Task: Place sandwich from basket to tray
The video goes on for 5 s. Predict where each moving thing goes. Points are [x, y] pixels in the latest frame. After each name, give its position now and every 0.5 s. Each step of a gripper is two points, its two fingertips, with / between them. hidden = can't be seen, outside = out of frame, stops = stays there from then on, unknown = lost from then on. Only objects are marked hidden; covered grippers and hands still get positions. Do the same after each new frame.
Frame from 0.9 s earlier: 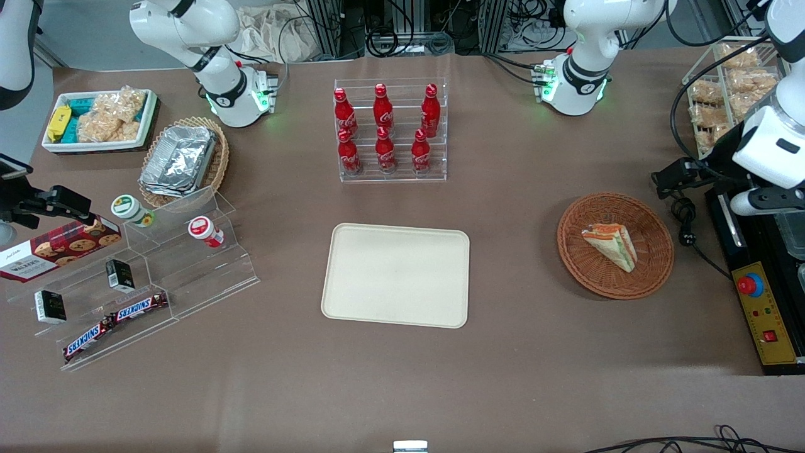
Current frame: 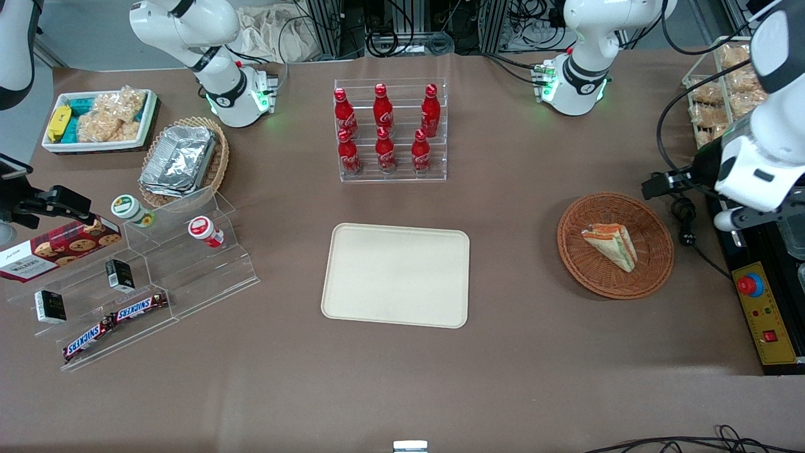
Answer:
gripper: [647, 203]/[692, 190] [618, 226]/[651, 206] [608, 234]/[634, 212] [613, 241]/[634, 218] [608, 247]/[628, 224] [617, 244]/[636, 219] [614, 250]/[631, 225] [615, 257]/[631, 231] [619, 259]/[633, 231] [608, 261]/[622, 234] [614, 258]/[621, 246]

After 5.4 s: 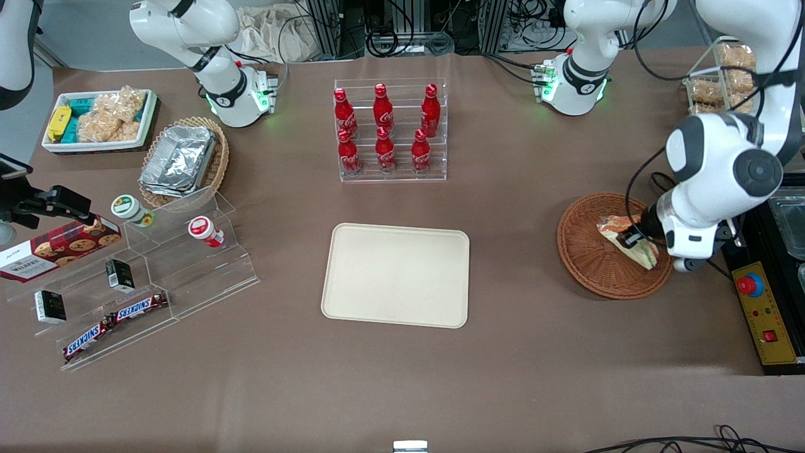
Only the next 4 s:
wrapped triangular sandwich: [630, 240] [556, 234] [497, 248] [460, 273] [453, 278] [448, 273] stops
gripper: [624, 243]/[631, 237] [546, 231]/[554, 229] [484, 234]/[492, 234] [450, 257]/[458, 257] [439, 266]/[454, 267] [437, 277]/[472, 273] [491, 269]/[530, 261] [572, 217]/[617, 210] [643, 175]/[691, 169]

